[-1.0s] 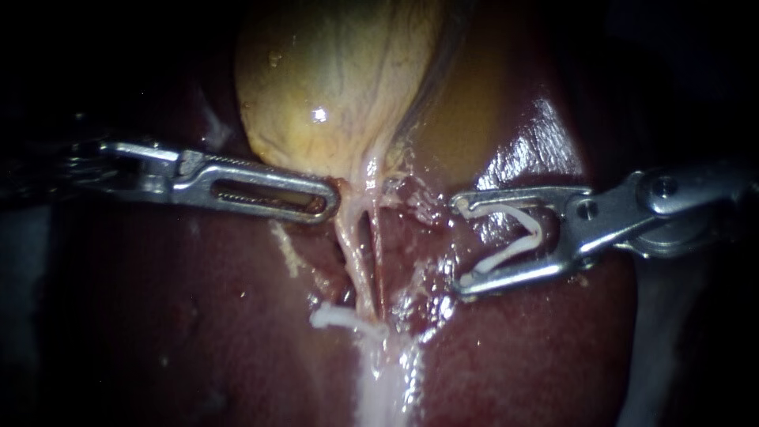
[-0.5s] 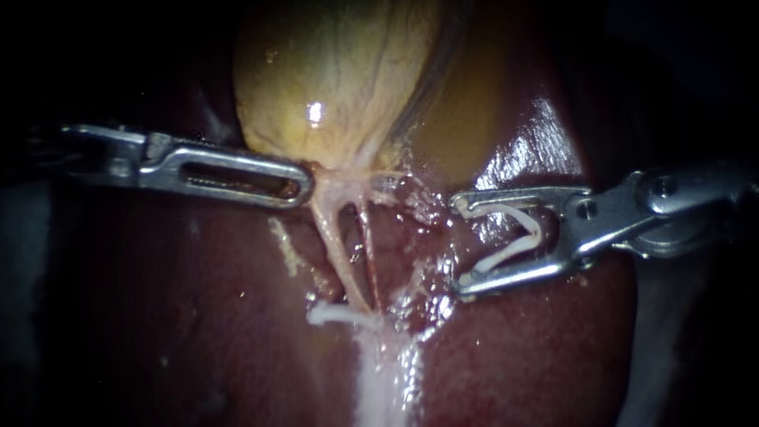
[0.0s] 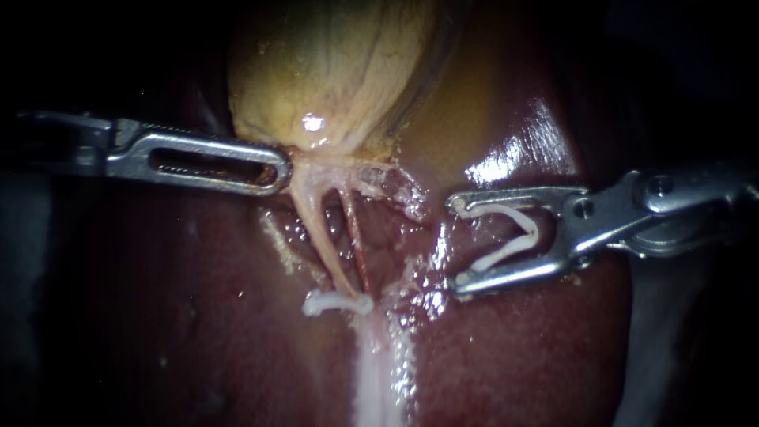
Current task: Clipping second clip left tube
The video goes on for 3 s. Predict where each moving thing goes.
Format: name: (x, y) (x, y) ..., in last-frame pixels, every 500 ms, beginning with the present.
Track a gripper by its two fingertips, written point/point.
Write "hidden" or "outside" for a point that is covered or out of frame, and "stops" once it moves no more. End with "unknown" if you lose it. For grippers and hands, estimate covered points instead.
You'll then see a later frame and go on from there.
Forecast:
white surgical clip: (499, 241) (445, 256) (390, 275) (364, 286) (352, 292) (339, 299) (332, 302)
left gripper: (288, 173)/(292, 164) (291, 176)/(294, 166) (294, 179)/(298, 170) (299, 181)/(301, 172) stops
right gripper: (449, 203)/(453, 288) (400, 221)/(390, 302) (351, 240)/(344, 319) (337, 251)/(321, 326) (319, 269)/(308, 324) (301, 287)/(294, 323) (291, 298)/(286, 321)

